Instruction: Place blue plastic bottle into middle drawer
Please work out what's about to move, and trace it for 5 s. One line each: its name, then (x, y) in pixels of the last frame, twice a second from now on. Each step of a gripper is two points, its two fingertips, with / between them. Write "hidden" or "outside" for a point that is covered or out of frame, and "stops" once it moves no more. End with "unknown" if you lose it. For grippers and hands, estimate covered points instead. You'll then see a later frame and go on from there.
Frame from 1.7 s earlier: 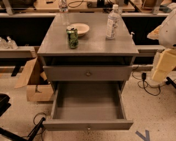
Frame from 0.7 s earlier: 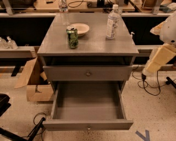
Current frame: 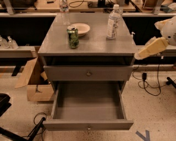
robot gripper with yellow fingers: (136, 57)/(139, 51) (132, 50)/(134, 46) (127, 45)/(130, 41) (122, 39)/(125, 36) (117, 34)/(121, 31) (111, 28)/(116, 24) (108, 26)/(113, 22) (105, 25)/(110, 21) (103, 22)/(110, 18) (103, 19)/(110, 15) (104, 18)/(111, 14)

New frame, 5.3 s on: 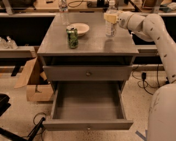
clear plastic bottle with white label: (111, 20) (115, 15) (119, 14) (114, 27) (107, 38) (98, 50) (89, 61) (87, 65) (84, 76) (81, 88) (78, 96)
robot gripper with yellow fingers: (105, 16)/(111, 12) (108, 10)/(115, 6) (110, 7)/(118, 3) (105, 21)/(114, 15) (98, 35)/(109, 27) (90, 47)/(99, 39) (81, 60)/(90, 51) (79, 64)/(88, 55) (77, 75)/(85, 66) (74, 88)/(81, 78) (72, 97)/(78, 87)

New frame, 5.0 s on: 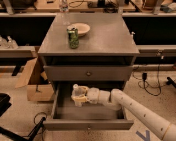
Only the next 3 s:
clear plastic bottle with white label: (78, 96) (77, 100) stops
robot gripper with yellow fingers: (72, 97)/(78, 87) (71, 101)/(76, 91) (71, 101)/(76, 92) (71, 101)/(76, 92) (71, 100)/(77, 92) (71, 100)/(76, 91) (69, 101)/(76, 90)

